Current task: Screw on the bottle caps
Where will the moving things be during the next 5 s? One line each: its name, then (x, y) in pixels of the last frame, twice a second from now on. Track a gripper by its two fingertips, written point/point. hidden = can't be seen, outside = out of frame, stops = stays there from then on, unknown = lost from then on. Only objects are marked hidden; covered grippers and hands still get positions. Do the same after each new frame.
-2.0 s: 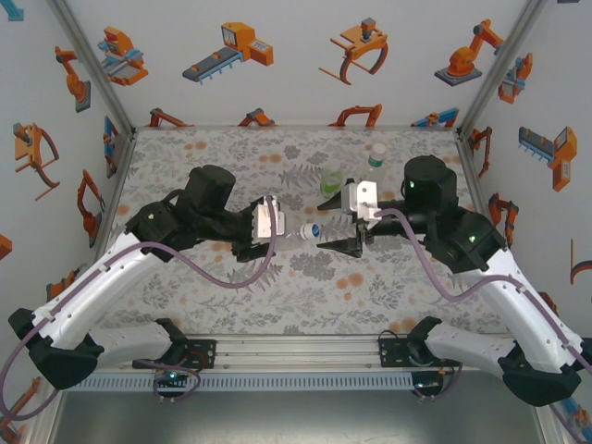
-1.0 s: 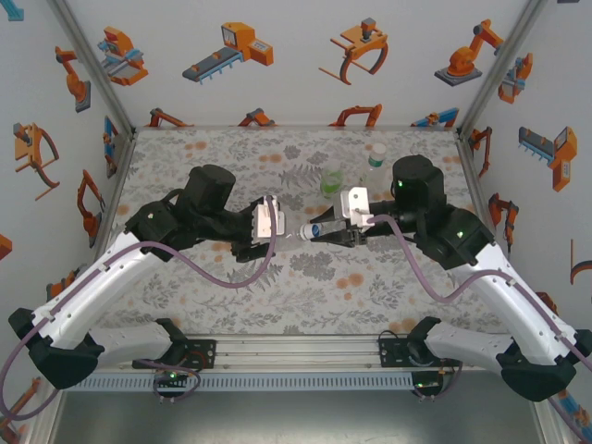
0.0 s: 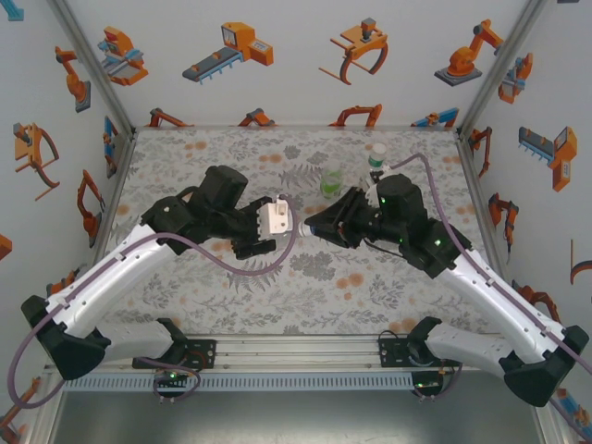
robot's right gripper: (317, 208)/(322, 216) (329, 194)/(340, 202) (318, 223)/(324, 200) (312, 238)/(311, 212) (307, 237)/(306, 216) (305, 230)/(306, 216) (309, 215)/(315, 221) (315, 213)/(321, 227) (323, 200)/(328, 216) (327, 204)/(337, 195) (321, 234)/(322, 210)

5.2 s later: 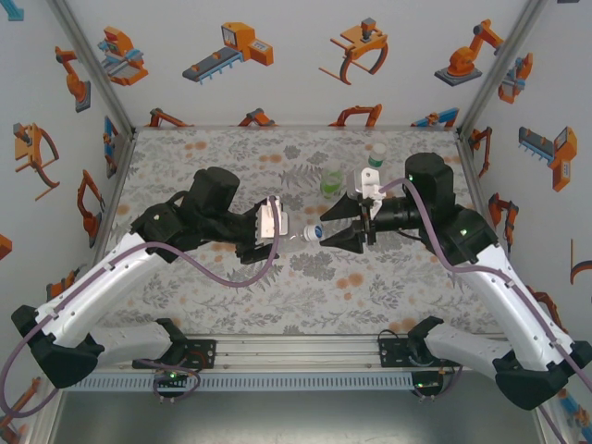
clear plastic bottle: (290, 241) (290, 241) (289, 239) (288, 236) (292, 230) (298, 222) (301, 208) (301, 209) (301, 208) (301, 194) (303, 169)
blue and white bottle cap: (314, 233) (314, 231) (312, 230) (310, 228) (316, 223) (322, 210) (321, 190) (319, 190) (319, 188) (320, 172) (321, 146)
robot's left gripper: (289, 228)/(289, 252) (289, 228)/(289, 252) (288, 229)/(288, 252) (283, 223)/(285, 246) (284, 222)/(287, 244) (294, 209)/(297, 233) (302, 198)/(302, 225) (302, 201)/(298, 231) (304, 199)/(300, 228) (304, 184)/(305, 212) (300, 166)/(314, 183)
robot's right gripper: (319, 233)/(318, 211) (314, 231)/(313, 213) (311, 232)/(310, 217) (310, 206)/(315, 202) (322, 203)/(327, 212) (336, 162)/(345, 163) (336, 170)/(335, 140) (337, 183)/(331, 153) (332, 185)/(326, 164) (325, 155)/(327, 139) (331, 120)/(340, 124)

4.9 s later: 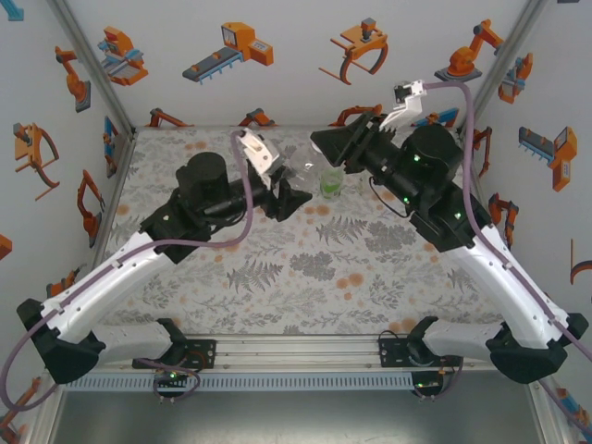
clear plastic bottle: (302, 168) (305, 169) (310, 178) (318, 216) (318, 227) (318, 222) (313, 197) (323, 185) (322, 186) (317, 188) (306, 185)
blue and white bottle cap: (320, 145) (324, 147) (331, 151) (333, 199) (332, 212) (331, 208) (329, 176) (343, 161) (341, 164) (331, 166) (311, 163)
robot's left gripper: (298, 162)/(311, 181) (299, 173)/(315, 187) (321, 172)/(328, 195) (328, 216)/(317, 244) (327, 221)/(313, 249) (328, 215)/(317, 244) (324, 182)/(330, 211) (324, 169)/(339, 191) (325, 177)/(338, 199) (317, 172)/(339, 209) (281, 171)/(309, 205)
robot's right gripper: (327, 116)/(337, 117) (326, 127)/(336, 131) (329, 143)/(341, 128) (346, 206)/(339, 167) (341, 213)/(333, 187) (339, 207)/(334, 184) (333, 168)/(337, 150) (338, 145)/(349, 136) (336, 148)/(347, 140) (330, 148)/(341, 142) (304, 144)/(315, 140)

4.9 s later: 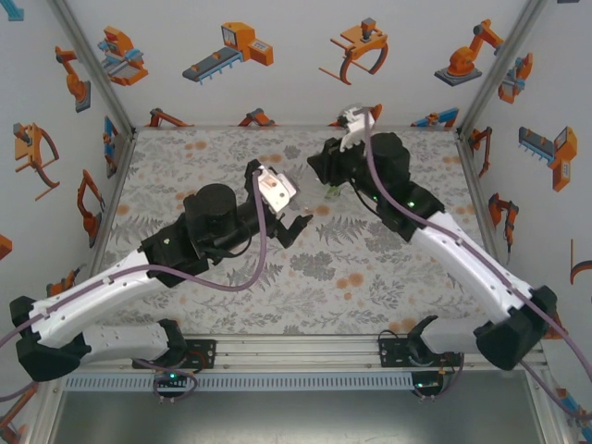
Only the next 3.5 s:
clear plastic bottle: (309, 186) (297, 182) (289, 183) stops
blue and white bottle cap: (315, 163) (295, 162) (288, 164) stops
robot's left gripper: (291, 171)/(317, 207) (256, 181)/(287, 208) (250, 187)/(282, 212) (250, 188)/(282, 212) (234, 191)/(269, 210) (197, 200)/(232, 210) (174, 216)/(206, 219) (173, 212)/(203, 212)
robot's right gripper: (312, 143)/(322, 139) (283, 149)/(292, 144) (272, 152)/(280, 147) (269, 155)/(282, 146) (276, 149)/(301, 130) (349, 191)/(382, 179) (393, 215)/(425, 213) (396, 209)/(427, 211)

